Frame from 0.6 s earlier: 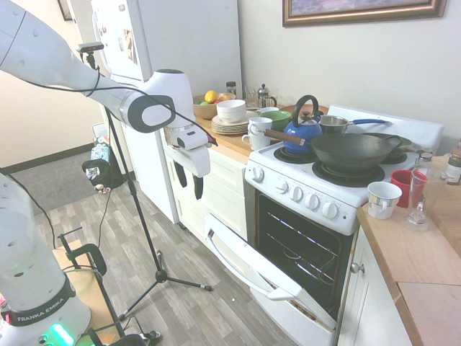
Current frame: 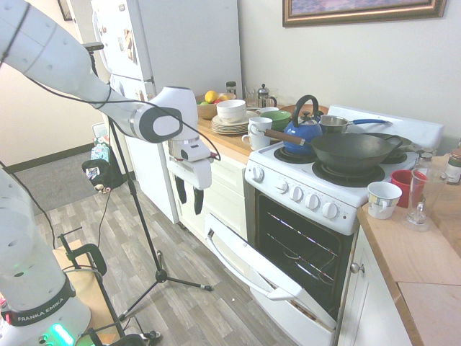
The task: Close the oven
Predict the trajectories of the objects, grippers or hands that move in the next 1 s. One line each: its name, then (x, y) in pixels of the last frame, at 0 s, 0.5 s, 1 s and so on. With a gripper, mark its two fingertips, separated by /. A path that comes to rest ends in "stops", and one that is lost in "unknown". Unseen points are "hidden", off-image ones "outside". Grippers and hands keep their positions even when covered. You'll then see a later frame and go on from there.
gripper: (200, 211)/(186, 202) (192, 250)/(183, 235) (214, 261)/(204, 247)

